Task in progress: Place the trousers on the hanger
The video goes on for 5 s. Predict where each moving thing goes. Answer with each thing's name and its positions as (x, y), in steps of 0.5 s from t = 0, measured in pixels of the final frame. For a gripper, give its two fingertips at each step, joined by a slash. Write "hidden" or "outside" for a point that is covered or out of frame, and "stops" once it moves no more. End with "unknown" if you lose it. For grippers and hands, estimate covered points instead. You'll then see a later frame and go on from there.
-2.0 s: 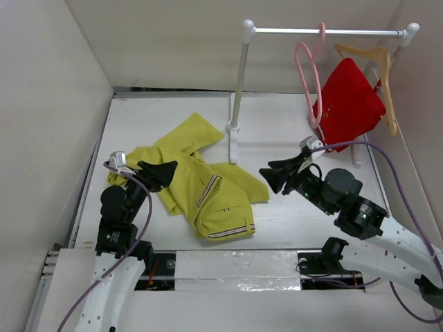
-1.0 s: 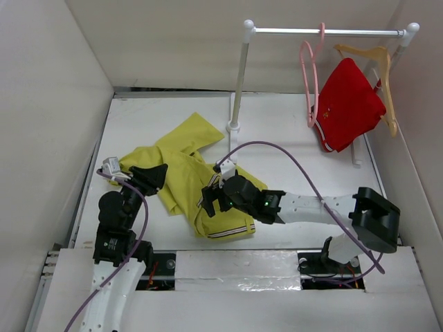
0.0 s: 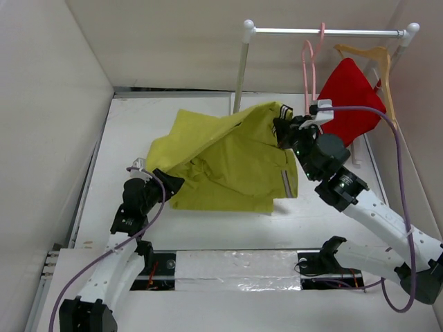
yellow-green trousers: (227, 160) (227, 163) (227, 163) (235, 169) (241, 184) (264, 180) (269, 180) (269, 180) (266, 183) stops
robot's left gripper: (174, 184)/(182, 179) (174, 193)/(185, 186) (181, 191)/(183, 190) (153, 155)/(155, 153) (158, 161)/(160, 161) (185, 189)/(186, 189) (196, 200)/(198, 200) (194, 199)/(202, 197) (193, 174)/(203, 171) (172, 167)/(181, 162) (156, 176)/(168, 168)
robot's right gripper: (274, 118)/(274, 118) (267, 129)/(267, 129) (269, 127)/(269, 127) (286, 137)/(286, 137) (335, 162)/(335, 162) (343, 152)/(361, 164) (267, 161)/(270, 160) (208, 169)/(210, 167) (223, 216)/(223, 216) (225, 213)/(226, 213) (226, 213)/(227, 212)

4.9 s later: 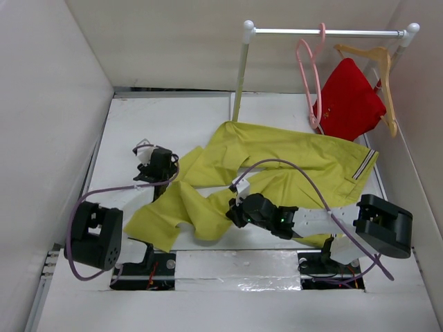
yellow-green trousers: (266, 184) (266, 184) (265, 184) (255, 177) (253, 176) (251, 176) (251, 176) (252, 176) (254, 174) stops
robot's left gripper: (159, 173)/(170, 166) (162, 177)/(170, 171) (162, 149)/(163, 148) (104, 93)/(106, 91) (95, 102)/(97, 100) (96, 115)/(104, 108) (119, 103)/(131, 94) (114, 103)/(126, 94) (117, 114)/(129, 106) (140, 149)/(150, 141) (179, 175)/(190, 170)
robot's right gripper: (226, 213)/(227, 212) (226, 208)/(227, 207) (237, 189)/(248, 183) (254, 176)/(266, 170) (262, 167)/(273, 163) (251, 182)/(251, 182) (183, 223)/(190, 206) (155, 225)/(160, 211) (159, 189)/(159, 189) (204, 158)/(204, 158) (223, 185)/(223, 185)

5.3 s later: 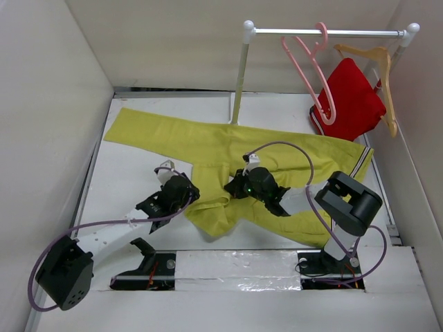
yellow-green trousers: (256, 173) (256, 173) (256, 171) (246, 169) (230, 170) (228, 173) (226, 176) (226, 172) stops
robot's left gripper: (188, 193)/(197, 189) (188, 199)/(196, 194) (189, 188)/(190, 187) (119, 121)/(121, 119) (124, 146)/(126, 144) (115, 152)/(117, 149) (120, 151)/(125, 147) (133, 149)/(142, 145) (151, 147)/(163, 144) (171, 147)/(182, 144) (176, 153)/(187, 149)
robot's right gripper: (225, 186)/(225, 186) (224, 186)/(224, 186) (220, 187)/(228, 185) (248, 176)/(255, 173) (268, 188)/(284, 187) (304, 180)/(321, 191) (324, 181)/(339, 196) (336, 166)/(336, 166) (320, 154)/(333, 162) (243, 209)/(255, 202) (234, 210)/(235, 209)

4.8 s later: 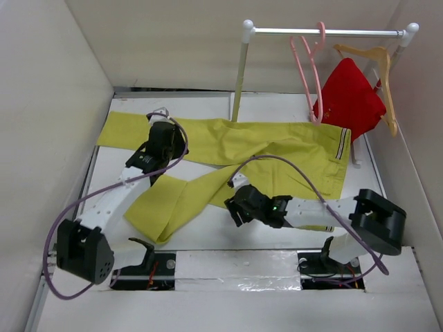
yellow-green trousers: (226, 169) (226, 171) (229, 176) (230, 178) (230, 178) (230, 178) (232, 176) (225, 173) (226, 174) (225, 172) (224, 168)
robot's left gripper: (174, 148)/(184, 145) (178, 148)/(188, 144) (181, 141)/(183, 140) (176, 169)/(180, 168) (177, 198)/(183, 197) (179, 196)/(182, 196) (148, 148)/(150, 146) (68, 146)/(70, 144) (82, 159)/(84, 158) (94, 166)/(96, 164) (104, 165)/(106, 164)
robot's right gripper: (233, 215)/(245, 206) (238, 217)/(238, 217) (238, 236)/(252, 224) (231, 204)/(231, 204) (254, 187)/(254, 187) (253, 194)/(253, 194) (252, 199)/(255, 196) (277, 191)/(280, 191) (305, 180)/(322, 190) (303, 166)/(315, 177) (317, 152)/(326, 159)

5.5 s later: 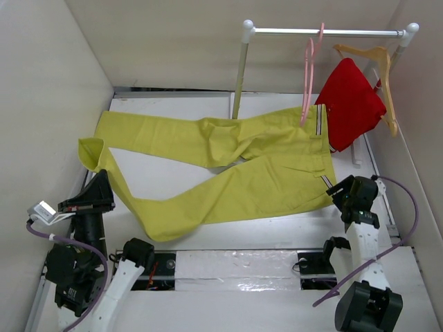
yellow-green trousers: (223, 165) (236, 170) (252, 177) (243, 194) (246, 194) (243, 181) (240, 172) (238, 169) (239, 167) (242, 164) (242, 164)
robot's left gripper: (102, 168)/(103, 168) (100, 169)/(101, 168) (78, 174)/(79, 173) (71, 171)/(72, 170) (115, 139)/(117, 137) (83, 137)/(84, 134) (75, 139)/(75, 137) (80, 135)/(81, 133) (91, 119)/(92, 117) (103, 110)/(112, 102) (110, 139)/(119, 132)
robot's right gripper: (331, 189)/(340, 202) (332, 200)/(333, 200) (378, 178)/(378, 178) (392, 201)/(392, 201) (370, 186)/(370, 186) (368, 174)/(368, 174) (369, 170)/(369, 170) (368, 162)/(368, 162) (365, 159)/(365, 159) (361, 148)/(373, 159) (351, 142)/(365, 159)

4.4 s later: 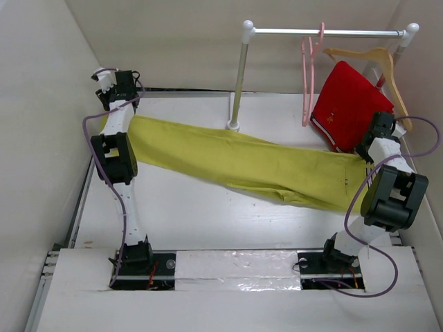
yellow-green trousers: (242, 165) (242, 164) (242, 164) (241, 165) (240, 168) (237, 172) (231, 180) stops
robot's left gripper: (104, 109)/(109, 106) (107, 129)/(117, 123) (109, 152)/(123, 140) (118, 152)/(131, 142) (125, 145)/(127, 144) (118, 161)/(119, 160) (112, 174)/(114, 173) (190, 148)/(194, 147) (215, 152)/(226, 156) (223, 156)/(232, 162) (227, 163)/(231, 165)
robot's right gripper: (364, 156)/(367, 158) (356, 135)/(370, 151) (335, 162)/(349, 176) (321, 177)/(336, 189) (321, 175)/(337, 186) (321, 174)/(337, 183) (323, 179)/(324, 180) (303, 182)/(303, 182) (292, 181)/(295, 181) stops

